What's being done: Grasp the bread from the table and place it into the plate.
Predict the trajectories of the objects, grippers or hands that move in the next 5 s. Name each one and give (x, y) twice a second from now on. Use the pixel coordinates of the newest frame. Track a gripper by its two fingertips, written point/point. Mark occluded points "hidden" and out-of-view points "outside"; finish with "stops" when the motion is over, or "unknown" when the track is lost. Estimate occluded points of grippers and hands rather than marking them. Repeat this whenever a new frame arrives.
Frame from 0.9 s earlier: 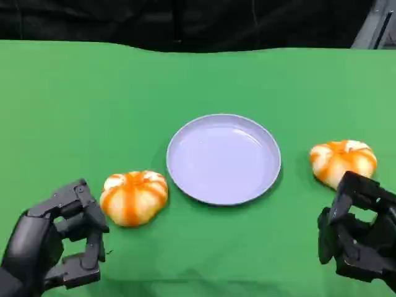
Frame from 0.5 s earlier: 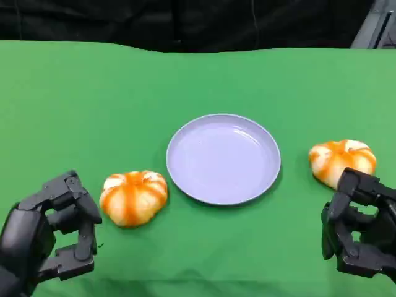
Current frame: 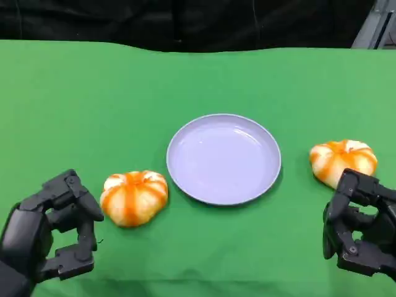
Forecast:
orange striped bread bun: (134, 198) (134, 198) (134, 198) (134, 198) (134, 198) (133, 197) (132, 195) (128, 190) (125, 172) (151, 152) (194, 138)
left gripper: (86, 223)/(102, 219) (123, 205)/(134, 128) (129, 211)/(138, 142) (135, 218)/(143, 155) (141, 223)/(147, 169) (143, 221)/(147, 176) (142, 216)/(145, 177) (140, 205)/(141, 175) (139, 186)/(137, 160) (164, 169)/(162, 143) (204, 155)/(205, 129)
right gripper: (339, 222)/(327, 220) (339, 220)/(326, 218) (339, 219)/(326, 218) (339, 219)/(326, 217) (339, 219)/(325, 217) (339, 218)/(324, 217) (338, 219)/(324, 217) (338, 219)/(324, 218) (337, 220)/(324, 219) (333, 222)/(320, 220) (326, 225)/(313, 223)

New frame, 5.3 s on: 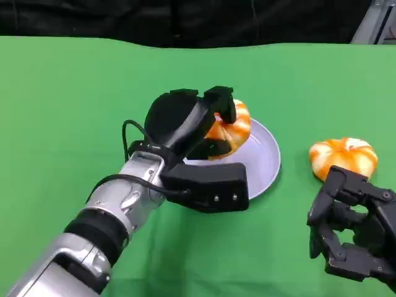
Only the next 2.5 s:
orange striped bread bun: (220, 129) (233, 149) (236, 173) stops
left gripper: (229, 147)/(231, 121) (229, 168)/(243, 134) (228, 172)/(244, 105) (199, 167)/(213, 126) (122, 208)/(142, 208) (96, 238)/(99, 246)
right gripper: (322, 226)/(309, 224) (321, 228)/(308, 226) (320, 228)/(307, 225) (322, 226)/(309, 223) (325, 224)/(312, 221) (330, 222)/(316, 219)

